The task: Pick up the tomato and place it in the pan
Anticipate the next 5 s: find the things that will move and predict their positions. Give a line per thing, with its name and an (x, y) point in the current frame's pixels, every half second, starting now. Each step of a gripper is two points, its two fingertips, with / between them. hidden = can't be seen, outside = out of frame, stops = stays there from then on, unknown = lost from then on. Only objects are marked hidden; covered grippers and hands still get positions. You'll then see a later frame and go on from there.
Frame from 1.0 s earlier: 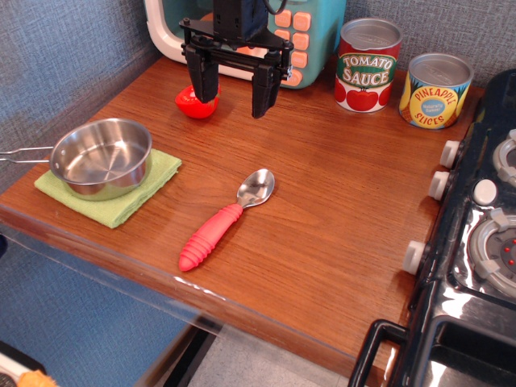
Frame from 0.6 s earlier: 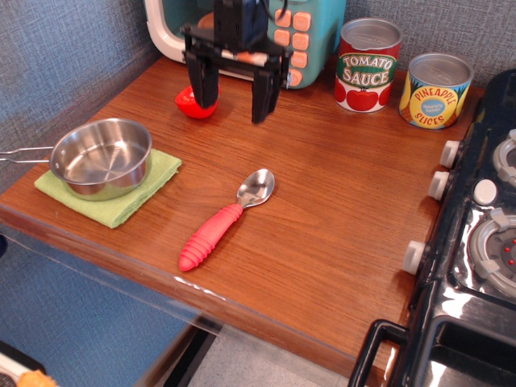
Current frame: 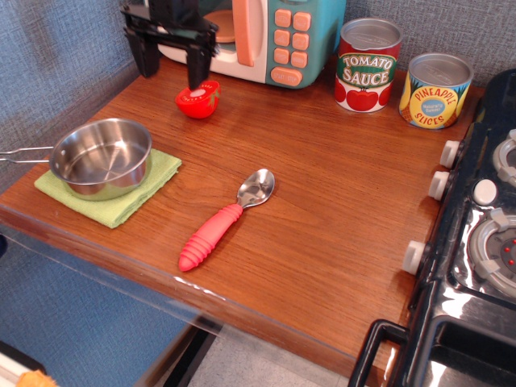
red toy tomato half: (198, 100) (198, 100) (198, 100) (198, 100) (210, 101) (220, 106) (219, 107) (194, 75) (95, 136) (86, 157) (96, 158)
black robot gripper: (149, 76)/(195, 89) (141, 68)/(186, 77) (151, 62)/(197, 67) (157, 79)/(204, 81) (186, 106)/(231, 111) (197, 113)/(234, 118) (201, 115)/(231, 119) (174, 84)/(210, 90) (74, 142)/(117, 151) (65, 166)/(105, 169) (68, 166)/(115, 168)

